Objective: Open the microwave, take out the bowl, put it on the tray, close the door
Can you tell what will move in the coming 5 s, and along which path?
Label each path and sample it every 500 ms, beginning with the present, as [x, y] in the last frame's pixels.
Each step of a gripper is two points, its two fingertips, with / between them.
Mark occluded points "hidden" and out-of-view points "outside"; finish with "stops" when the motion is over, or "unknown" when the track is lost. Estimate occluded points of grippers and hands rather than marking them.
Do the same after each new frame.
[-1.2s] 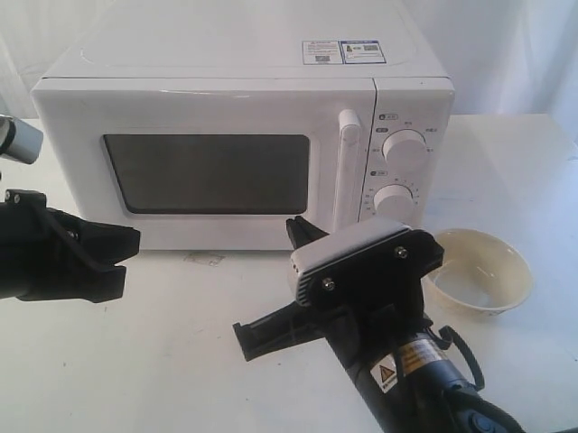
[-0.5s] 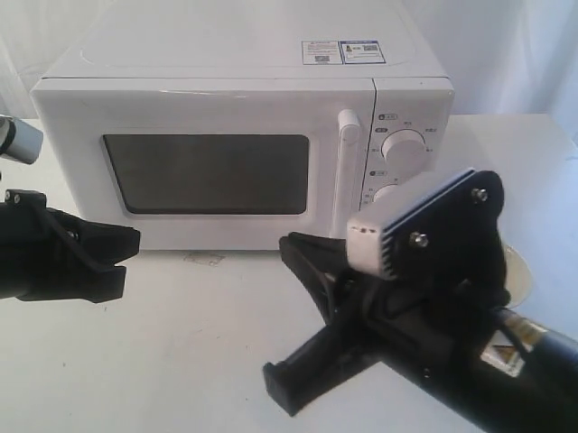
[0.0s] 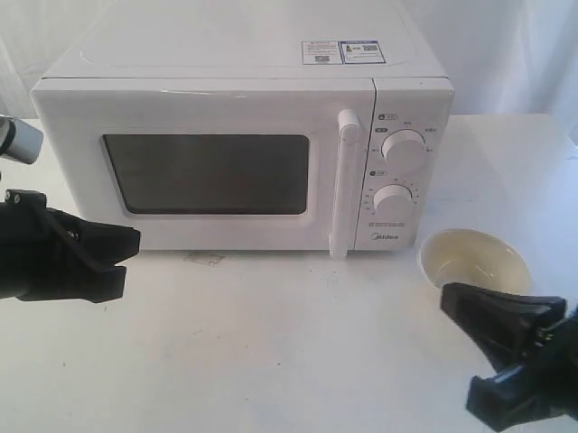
left gripper: [139, 241]/[123, 281] [139, 241]/[123, 281] [139, 241]/[123, 281] [139, 241]/[123, 281] [139, 241]/[123, 281] [139, 241]/[123, 281] [139, 241]/[123, 281] [110, 231]/[70, 290] outside outside outside
right gripper: [445, 297]/[477, 404] [558, 292]/[576, 397] outside outside [573, 358]/[576, 431] outside outside outside outside outside outside

